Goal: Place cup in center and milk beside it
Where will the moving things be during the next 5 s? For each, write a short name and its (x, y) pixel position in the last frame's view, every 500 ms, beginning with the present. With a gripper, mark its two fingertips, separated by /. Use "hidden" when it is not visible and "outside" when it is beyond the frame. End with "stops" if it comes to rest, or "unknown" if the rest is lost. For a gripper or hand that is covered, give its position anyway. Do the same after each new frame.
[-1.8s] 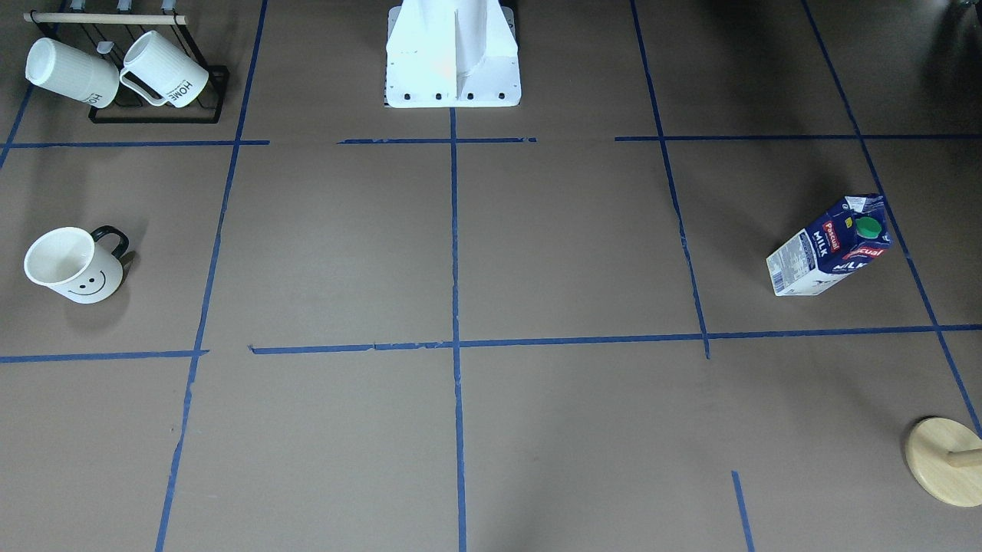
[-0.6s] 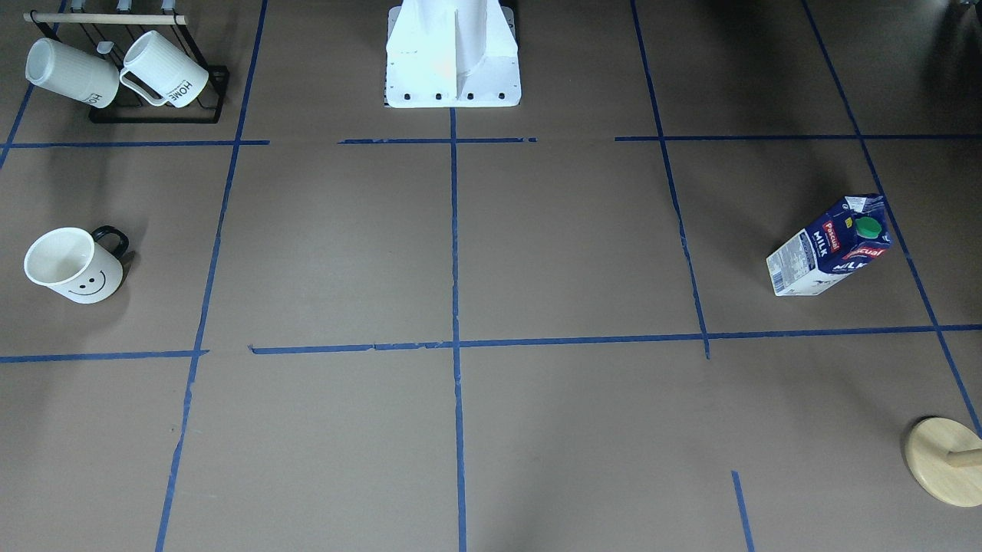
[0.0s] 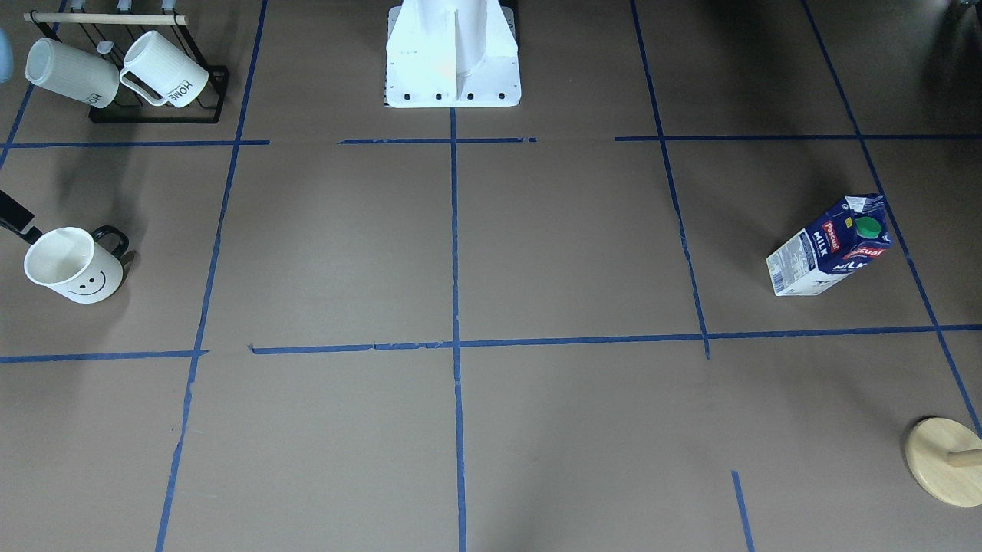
white smiley mug with black handle: (75, 264) (75, 264) (76, 264) (92, 263) (142, 265) (254, 275) (338, 283) (375, 291) (412, 298) stops
robot's right gripper: (36, 239)/outside (61, 246)/(13, 232) (73, 260)/(32, 245) (64, 260)/(60, 258) (103, 265)/(101, 264) (213, 281)/(209, 281) (325, 293)/(322, 293) (374, 302)/(372, 302) (391, 306)/(388, 307) (407, 302)/(389, 303) (415, 301)/(357, 305)

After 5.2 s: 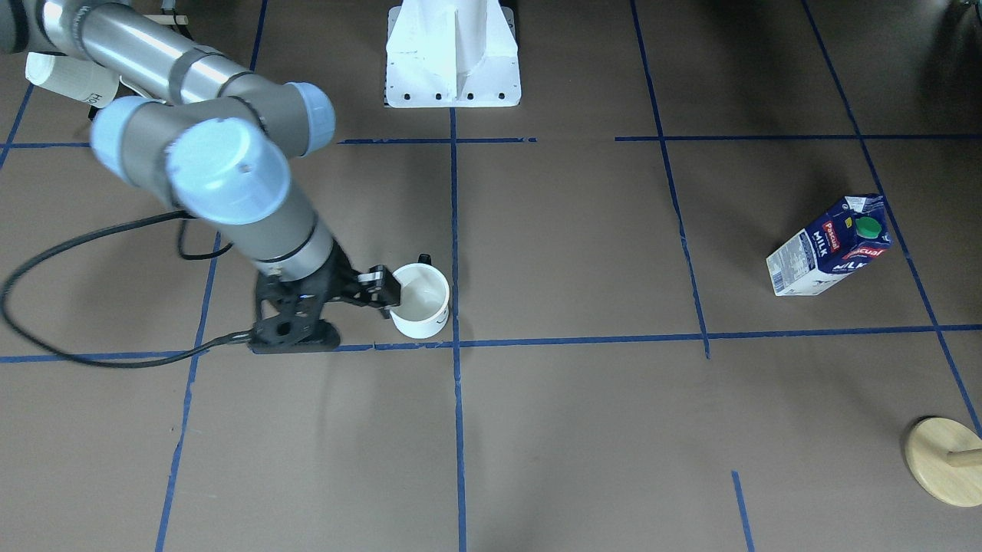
blue and white milk carton: (829, 247) (829, 247) (829, 247) (829, 247) (829, 247) (829, 247) (829, 246) (805, 247) (708, 254) (612, 261) (527, 267)
robot's left gripper: outside outside outside outside (971, 227)/(907, 213) (908, 236)/(848, 227) (883, 233)/(827, 225) (861, 237)/(822, 231) (830, 249)/(802, 246) (686, 245)/(655, 245) (533, 249)/(502, 251)
robot's right gripper: (387, 312)/(324, 316) (206, 327)/(130, 338) outside outside outside stops

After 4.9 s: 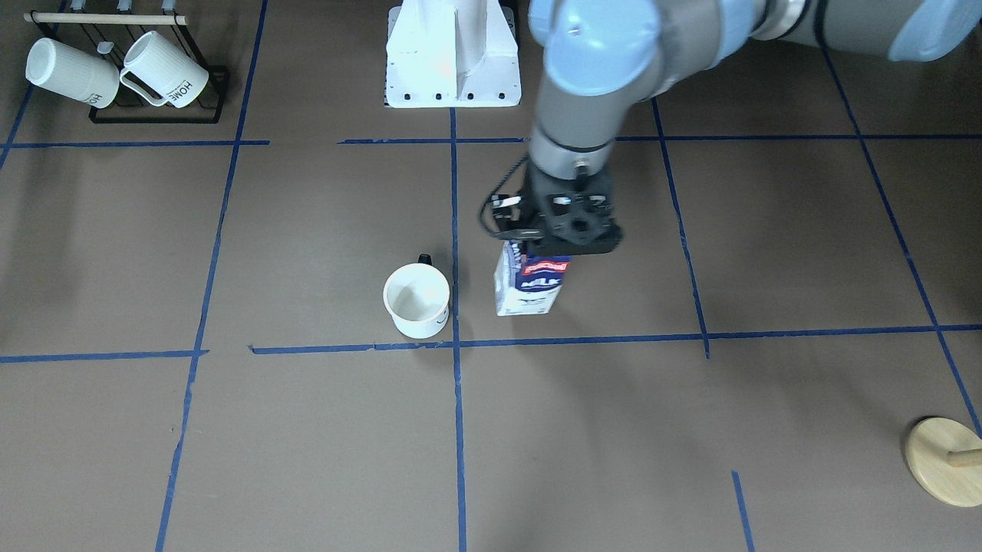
blue and white milk carton: (531, 267) (510, 268) (489, 270) stops
robot's left gripper: (545, 248)/(514, 250) (505, 258)/(474, 259) (514, 259)/(459, 260) (533, 237)/(465, 236) (725, 249)/(654, 236) (946, 236)/(877, 219) outside/(944, 175) outside/(945, 162) outside/(957, 166) outside/(965, 167) outside/(964, 167)

